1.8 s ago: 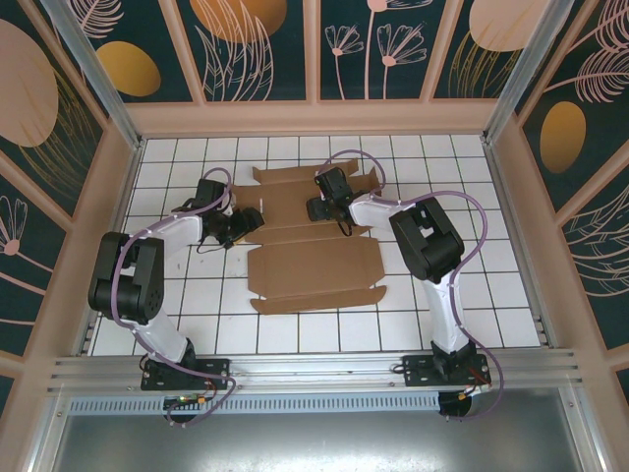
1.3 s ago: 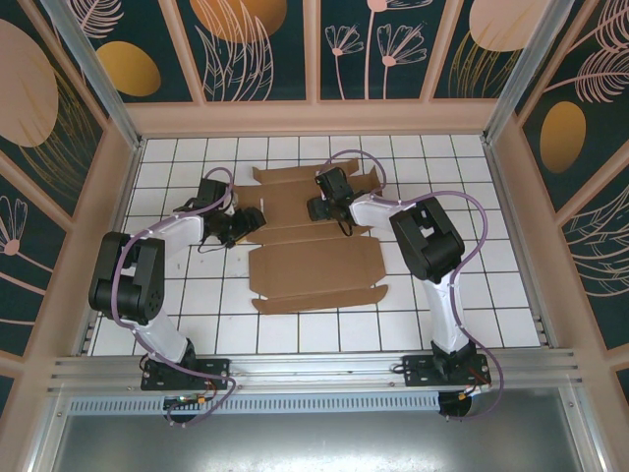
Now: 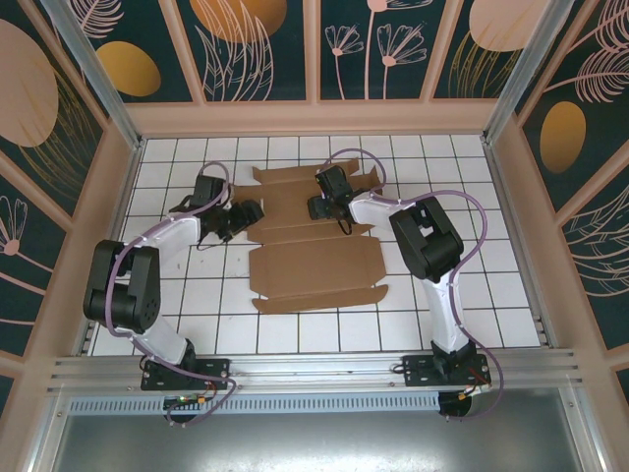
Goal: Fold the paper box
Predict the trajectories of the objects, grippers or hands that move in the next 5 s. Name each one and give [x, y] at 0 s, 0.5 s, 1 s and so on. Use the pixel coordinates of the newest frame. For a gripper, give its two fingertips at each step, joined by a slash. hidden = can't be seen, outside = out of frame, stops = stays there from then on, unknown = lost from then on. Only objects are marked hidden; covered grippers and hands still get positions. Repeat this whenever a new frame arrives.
robot's left gripper: [243, 227]/[261, 215] [252, 241]/[269, 229] [264, 229]/[281, 219] [270, 232]/[286, 222] [227, 204]/[245, 193] [229, 203]/[245, 195] [242, 202]/[252, 196] [239, 205]/[248, 199] [242, 203]/[244, 202] [256, 189]/[257, 188] [273, 195]/[278, 194]

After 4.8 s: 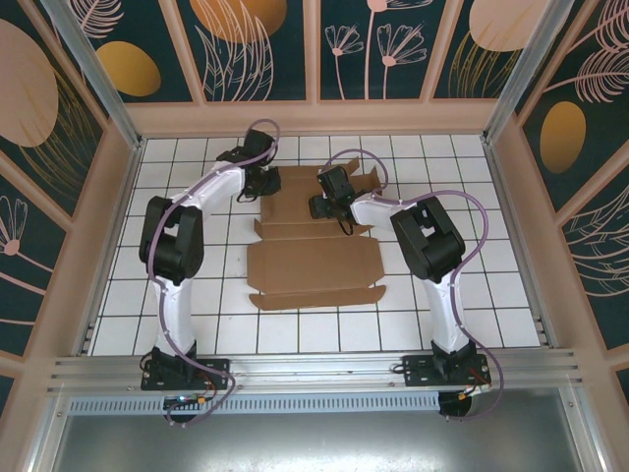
brown cardboard box blank: [314, 234] [316, 236] [316, 236] [315, 238] [314, 240] [313, 243] [314, 246] stops
robot's left gripper: [269, 188]/[271, 188] [277, 198]/[295, 195] [282, 201]/[302, 196] [259, 182]/[277, 175] [242, 194]/[260, 187] [241, 182]/[258, 175] [236, 175]/[252, 170] [290, 195]/[302, 192] [292, 208]/[304, 204] [292, 212]/[304, 209] [286, 197]/[300, 189]
robot's right gripper: [317, 208]/[334, 205] [317, 209]/[334, 206] [317, 209]/[334, 206] [317, 210]/[334, 207] [318, 210]/[335, 207] [318, 214]/[335, 211] [324, 216]/[341, 214] [354, 167]/[373, 169] [354, 167]/[371, 170] [357, 180]/[366, 181] [366, 191]/[367, 191]

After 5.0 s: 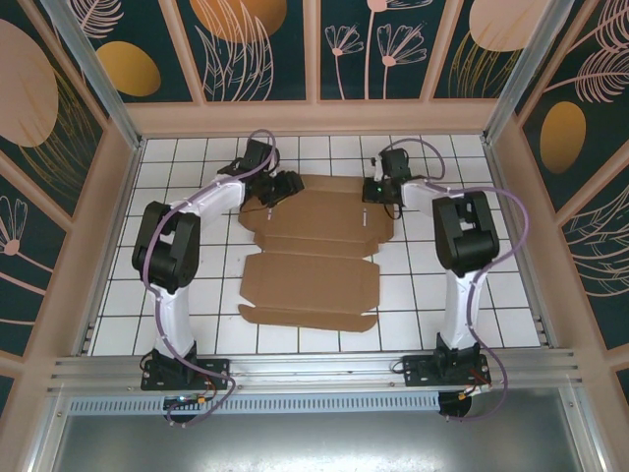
brown cardboard box blank: [313, 249] [311, 243] [308, 241] [306, 242] [291, 243] [272, 243] [277, 232] [287, 223] [298, 220] stops
robot's left gripper: [286, 197]/[300, 188] [291, 182]/[309, 166] [295, 173]/[311, 153] [298, 177]/[305, 167] [300, 175]/[302, 173] [299, 180]/[299, 180] [294, 168]/[294, 168] [284, 165]/[284, 165] [281, 172]/[281, 171] [282, 181]/[282, 181] [282, 183]/[282, 182]
robot's right gripper: [366, 191]/[367, 191] [368, 184]/[368, 183] [367, 177]/[368, 177] [367, 177]/[368, 177] [363, 183]/[374, 178] [348, 175]/[364, 165] [282, 232]/[282, 232] [303, 244]/[303, 244] [337, 226]/[337, 226] [340, 224]/[344, 223] [329, 184]/[344, 193]

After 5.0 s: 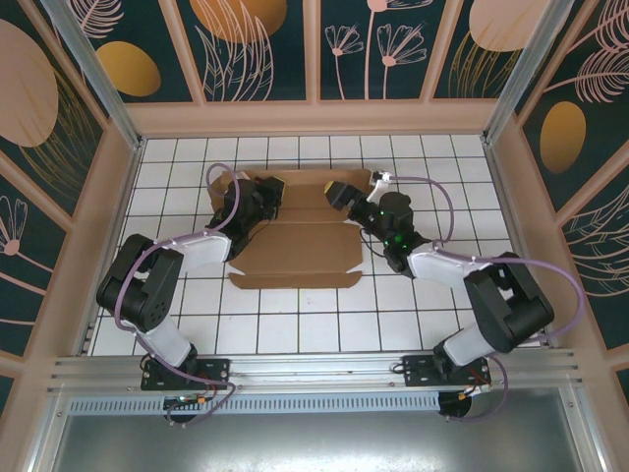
robot's right gripper: [329, 185]/[345, 193] [329, 181]/[333, 195] [334, 176]/[335, 179] [339, 175]/[339, 175] [340, 174]/[340, 174] [339, 175]/[340, 181] [343, 185]/[352, 193] [333, 226]/[333, 226] [330, 246]/[330, 246] [329, 238]/[333, 237] [333, 187]/[349, 186]

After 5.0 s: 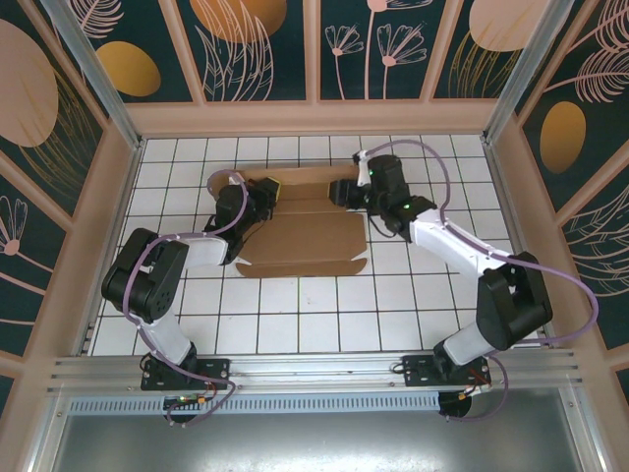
robot's right gripper: [332, 188]/[348, 187] [349, 172]/[365, 176] [340, 169]/[355, 175] [336, 166]/[350, 173] [338, 166]/[341, 170] [340, 167]/[349, 175] [348, 187]/[353, 188] [362, 196]/[365, 196] [369, 199]/[370, 199] [353, 194]/[357, 195] [344, 194]/[348, 195]

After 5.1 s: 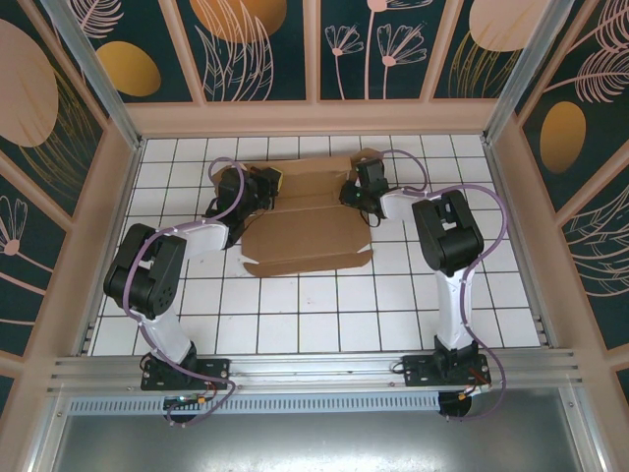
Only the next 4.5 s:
robot's right gripper: [344, 194]/[348, 196] [352, 188]/[362, 189] [396, 168]/[408, 169] [380, 179]/[391, 177] [369, 186]/[379, 181] [355, 187]/[363, 181] [355, 186]/[362, 182] [355, 185]/[365, 178] [348, 177]/[359, 170] [354, 169]/[357, 168]

